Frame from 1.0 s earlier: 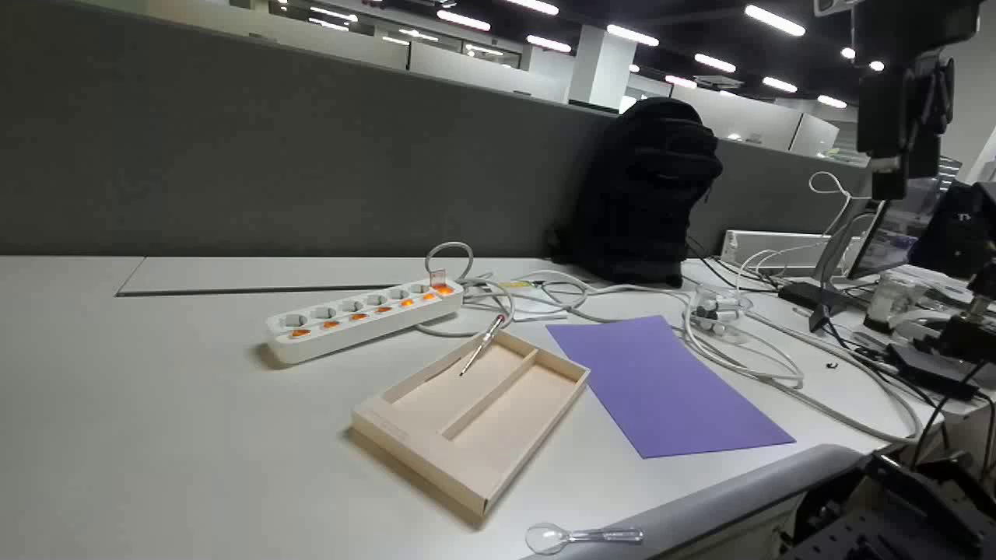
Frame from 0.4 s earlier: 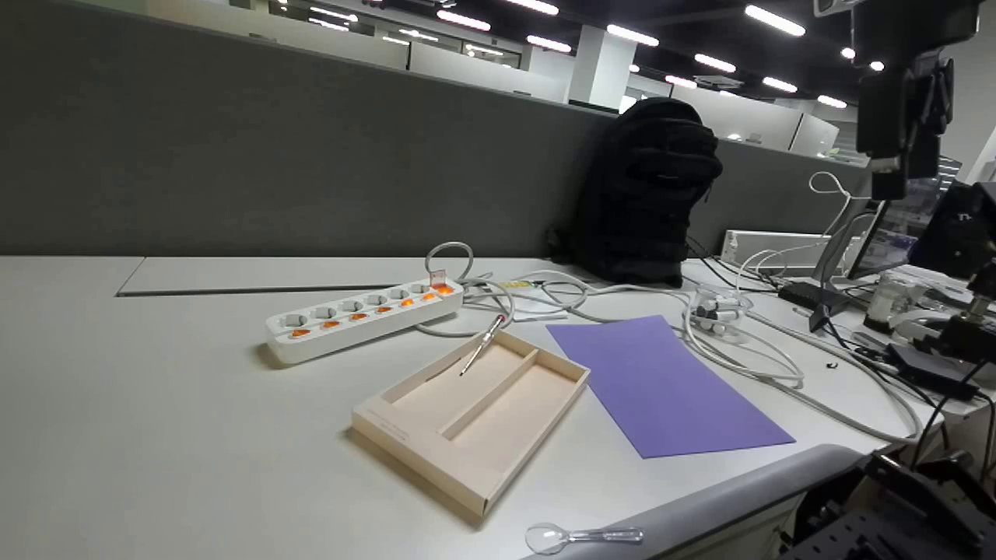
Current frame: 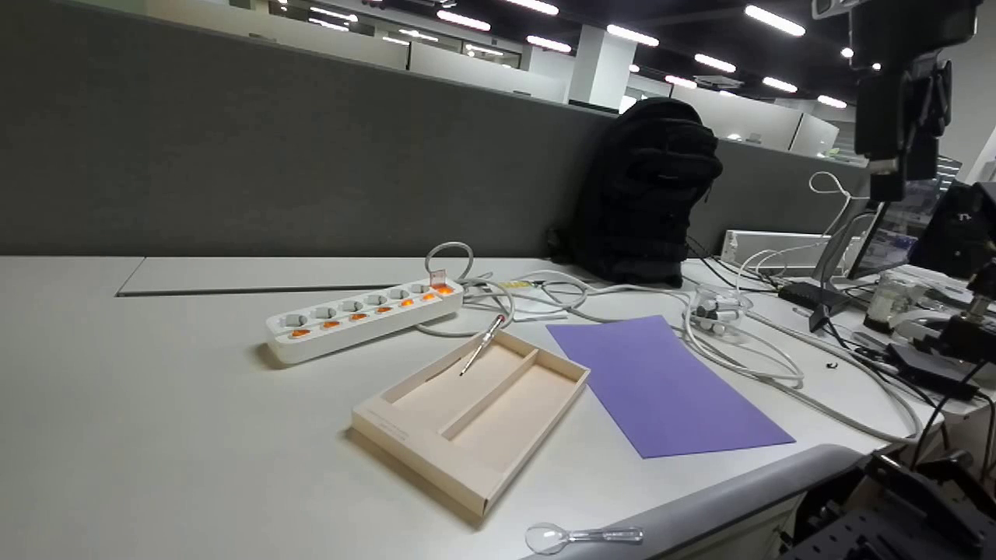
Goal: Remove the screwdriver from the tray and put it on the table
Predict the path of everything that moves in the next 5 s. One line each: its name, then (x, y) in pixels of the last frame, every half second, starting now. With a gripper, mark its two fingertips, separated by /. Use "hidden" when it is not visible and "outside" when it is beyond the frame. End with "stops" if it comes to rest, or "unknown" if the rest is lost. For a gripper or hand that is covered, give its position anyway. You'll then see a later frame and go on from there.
silver screwdriver: (484, 344) (484, 344) (484, 344) (484, 344) (484, 344) (484, 344) (484, 344) (484, 344) (496, 334) (526, 311) (571, 294)
gripper: (915, 176)/(888, 196) (857, 206)/(807, 228) (741, 220)/(683, 236) (623, 256)/(570, 259) (582, 271)/(531, 272) (564, 276)/(513, 275) (536, 300)/(485, 297) (524, 312)/(486, 310) (496, 325)/(483, 324) (519, 295)/(508, 293) (588, 275)/(576, 273)

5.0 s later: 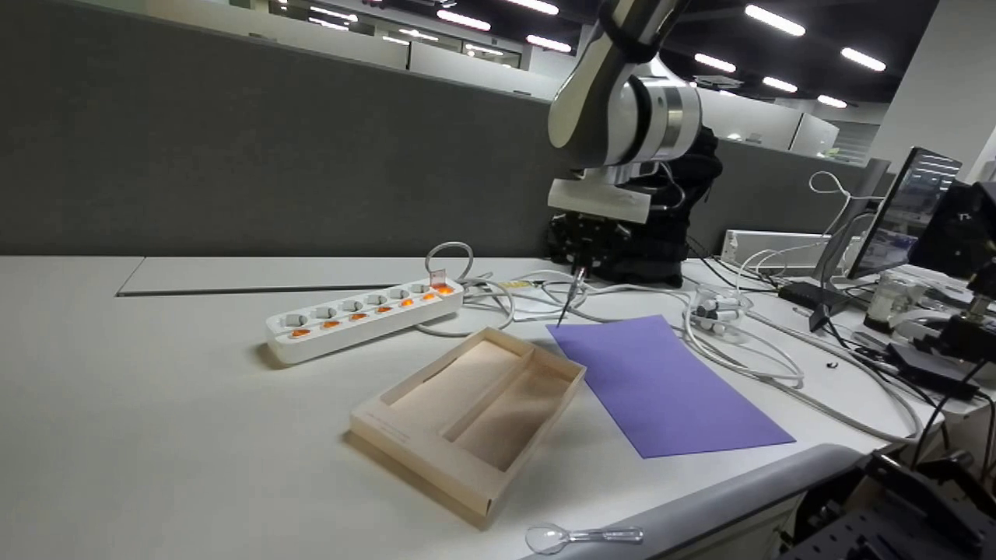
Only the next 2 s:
silver screwdriver: (571, 294) (602, 326) (618, 350) (623, 371) (608, 376)
gripper: (588, 275)/(576, 273) (621, 319)/(609, 314) (642, 342)/(630, 336) (649, 365)/(637, 359) (632, 367)/(620, 362)

